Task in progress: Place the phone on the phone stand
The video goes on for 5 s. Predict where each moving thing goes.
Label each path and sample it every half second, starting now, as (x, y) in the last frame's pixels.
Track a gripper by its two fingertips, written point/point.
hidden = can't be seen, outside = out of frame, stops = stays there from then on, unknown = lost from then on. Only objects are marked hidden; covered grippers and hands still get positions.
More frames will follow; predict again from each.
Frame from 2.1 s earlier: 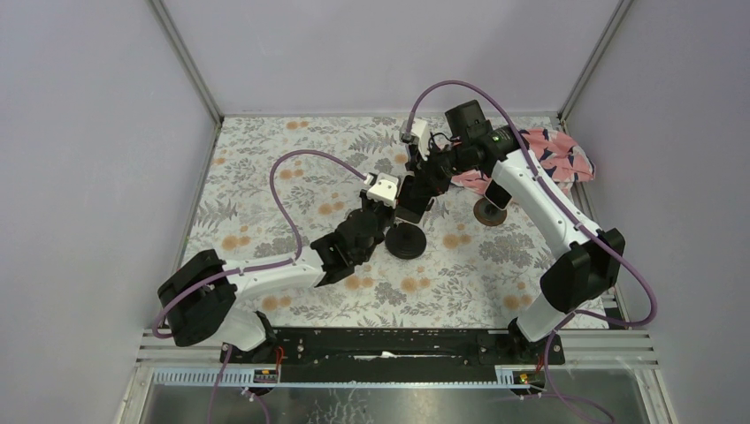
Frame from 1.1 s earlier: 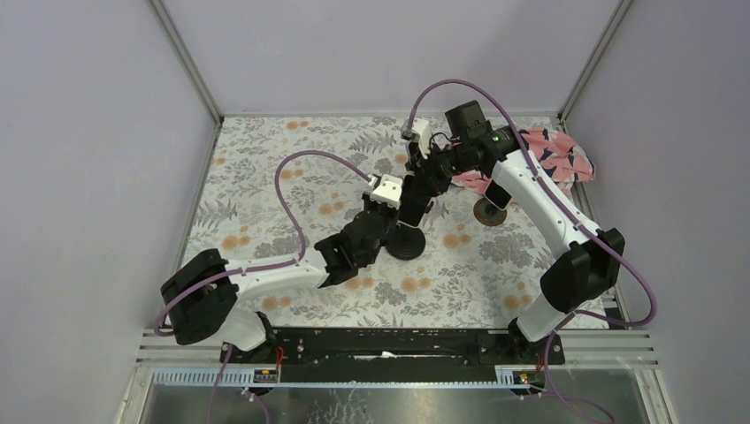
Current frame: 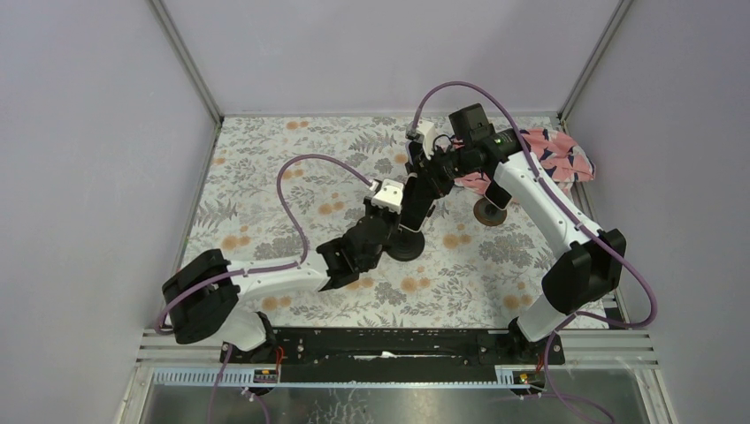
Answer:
black phone with light-edged case: (416, 205) (416, 206) (416, 207) (418, 208) (420, 208) (437, 213) (477, 223) (470, 225) (470, 253) (459, 269) (459, 268)
black round-base phone stand: (408, 232) (409, 234) (410, 235) (413, 235) (415, 235) (426, 228) (452, 210) (478, 216) (478, 218) (476, 222) (475, 224)
robot's left gripper: (394, 194)/(394, 194) (393, 196)/(393, 196) (392, 198)/(392, 198) (395, 199)/(395, 199) (396, 202)/(396, 202) (395, 204)/(395, 204) (374, 204)/(374, 204) (368, 210)/(370, 211) (366, 235)/(392, 248) (383, 242)/(406, 259) (370, 240)/(393, 256)
robot's right gripper: (417, 198)/(419, 196) (417, 199)/(418, 197) (415, 200)/(416, 198) (416, 200)/(418, 198) (418, 202)/(419, 199) (418, 204)/(419, 202) (473, 217)/(475, 215) (467, 219)/(469, 217) (467, 248)/(469, 245) (455, 265)/(456, 262) (458, 258)/(467, 244)

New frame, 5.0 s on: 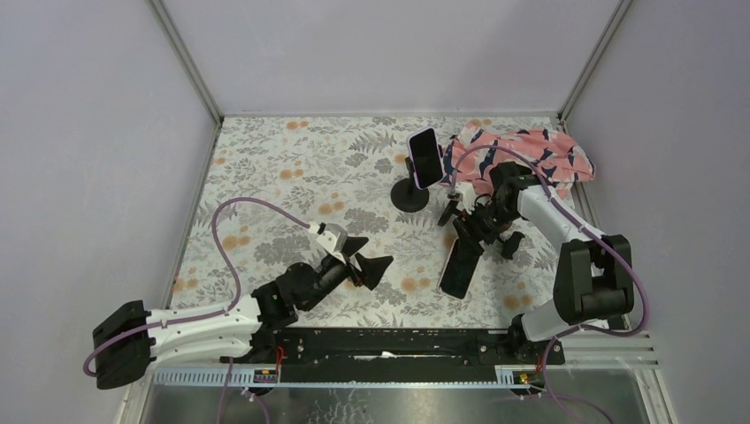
black round-base phone stand: (475, 224) (477, 219) (479, 216) (478, 217) (478, 219) (453, 233) (436, 232) (418, 230) (405, 226) (394, 222) (395, 219)
robot's left gripper: (370, 240)/(392, 256) (366, 242)/(389, 259) (362, 241)/(385, 257) (361, 242)/(384, 258) (363, 245)/(386, 262) (389, 246)/(411, 264) (404, 245)/(408, 247) (391, 247)/(392, 247) (370, 245)/(371, 245) stops
robot's right gripper: (459, 257)/(468, 243) (466, 241)/(475, 222) (472, 217)/(483, 198) (472, 218)/(479, 206) (473, 224)/(476, 220) (445, 234)/(445, 229) (429, 237)/(429, 232) (412, 235)/(415, 209) (441, 204)/(460, 195) (437, 195)/(443, 200) (433, 202)/(434, 203)

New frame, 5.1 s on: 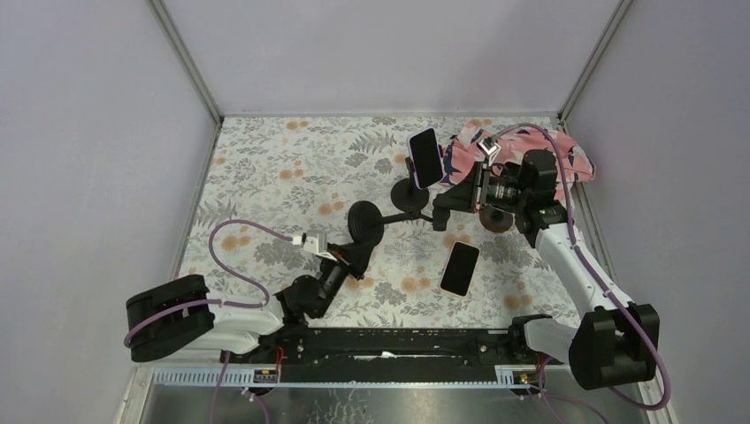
black round-base phone stand: (395, 219) (422, 219) (412, 233) (398, 252) (396, 255) (393, 254) (387, 248) stops
robot's left gripper: (372, 240)/(373, 240) (339, 234)/(356, 247) (369, 244)/(390, 272) (390, 241)/(405, 267) (404, 247)/(404, 247) (394, 241)/(395, 242) (365, 230)/(387, 239) (346, 238)/(366, 246) (434, 265)/(466, 282) (437, 270)/(466, 284) (442, 269)/(470, 282)
robot's right gripper: (433, 202)/(433, 202) (436, 185)/(438, 182) (406, 230)/(406, 224) (389, 239)/(387, 232) (388, 238)/(385, 229) (423, 207)/(429, 179) (452, 247)/(468, 225) (462, 240)/(480, 225) (478, 231)/(503, 220) (486, 224)/(514, 218) (486, 224)/(514, 218)

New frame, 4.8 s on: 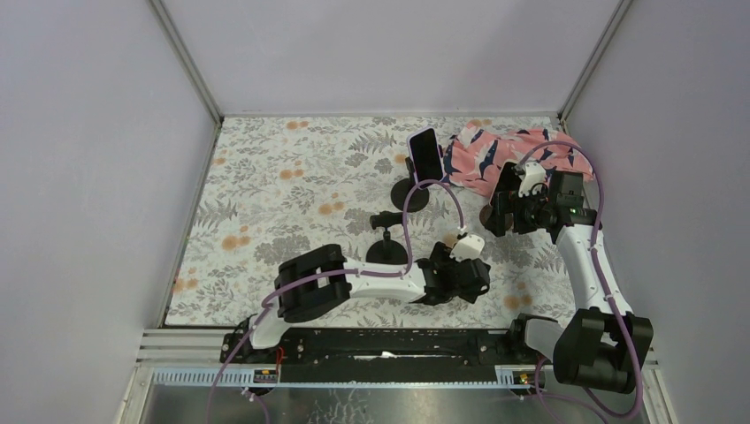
black phone with light-edged case: (459, 268) (459, 268) (459, 268) (459, 268) (459, 268) (458, 267) (452, 260) (461, 234) (463, 232) (457, 218) (435, 213)
robot's left gripper: (440, 268)/(469, 281) (444, 268)/(473, 281) (446, 267)/(476, 276) (446, 273)/(473, 281) (442, 274)/(470, 282) (434, 275)/(458, 283) (429, 258)/(455, 267) (444, 241)/(470, 252) (442, 246)/(470, 267) (403, 234)/(416, 264) (407, 226)/(418, 251)
robot's right gripper: (486, 224)/(514, 218) (485, 224)/(513, 218) (485, 224)/(512, 218) (485, 224)/(512, 218) (484, 224)/(511, 218) (477, 227)/(501, 222) (467, 229)/(486, 226) (463, 227)/(467, 227) (464, 228)/(465, 228) (464, 210)/(464, 207) (427, 205)/(426, 202)

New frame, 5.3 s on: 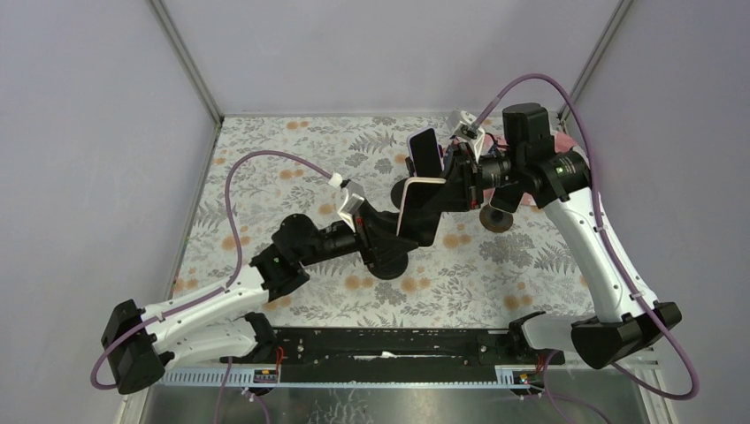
black phone with light-edged case: (421, 211) (415, 221) (412, 226) (410, 225) (414, 213) (422, 197) (428, 183) (428, 183) (421, 196) (404, 226) (395, 235)
black round-base phone stand: (387, 248) (387, 248) (387, 248) (387, 248) (387, 248) (387, 248) (387, 248) (386, 249) (384, 253) (390, 258) (399, 264)
robot's left gripper: (415, 232)/(419, 243) (415, 238)/(415, 239) (409, 240)/(409, 241) (407, 241)/(407, 242) (372, 215)/(381, 229) (363, 211)/(382, 218) (368, 218)/(383, 220) (367, 221)/(376, 222) (369, 221)/(369, 221) (378, 228)/(378, 228) (384, 231)/(384, 231)
robot's right gripper: (420, 208)/(420, 204) (415, 217)/(414, 213) (403, 230)/(399, 216) (400, 224)/(399, 222) (405, 206)/(404, 203) (423, 179)/(423, 176) (422, 179)/(422, 177) (421, 179)/(421, 176) (420, 184)/(420, 182) (393, 223)/(392, 221) (382, 237)/(380, 234)

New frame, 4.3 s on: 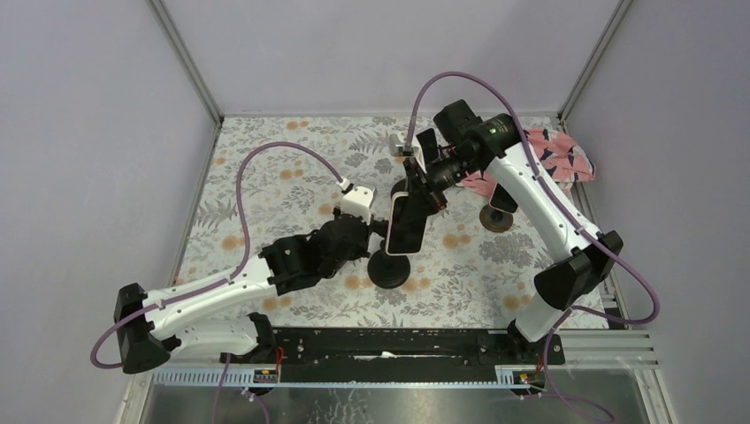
black phone with light-edged case: (407, 223) (398, 232) (389, 242) (394, 239) (402, 236) (415, 229) (419, 226) (421, 222) (421, 220) stops
black round-base phone stand: (387, 257) (396, 262) (405, 268) (408, 263) (412, 261) (413, 258) stops
robot's left gripper: (372, 227)/(372, 227) (382, 230)/(382, 230) (385, 234)/(385, 234) (386, 232)/(386, 232) (392, 229)/(392, 229) (404, 224)/(404, 224) (406, 220)/(406, 220) (407, 217)/(407, 217) (404, 216)/(404, 216) stops
robot's right gripper: (399, 221)/(398, 218) (383, 233)/(381, 230) (387, 243)/(384, 240) (388, 239)/(386, 236) (395, 233)/(394, 230) (413, 225)/(412, 222) (421, 222)/(420, 219) (424, 220)/(424, 217) (423, 219)/(423, 216) stops

